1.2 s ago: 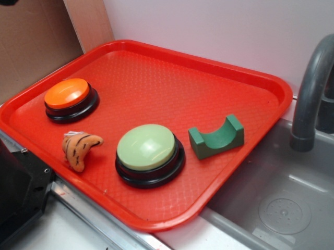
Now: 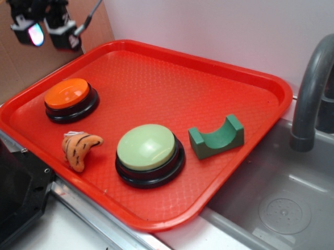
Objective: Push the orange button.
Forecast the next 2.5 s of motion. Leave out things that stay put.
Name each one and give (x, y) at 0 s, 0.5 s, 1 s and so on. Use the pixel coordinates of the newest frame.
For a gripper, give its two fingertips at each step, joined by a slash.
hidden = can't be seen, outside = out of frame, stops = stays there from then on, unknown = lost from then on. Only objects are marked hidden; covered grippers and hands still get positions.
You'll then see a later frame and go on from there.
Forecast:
robot's right gripper: (39, 41)/(70, 45) (49, 73)/(76, 79) (58, 84)/(84, 91) (59, 84)/(85, 91) (45, 71)/(74, 79) (39, 56)/(70, 64)

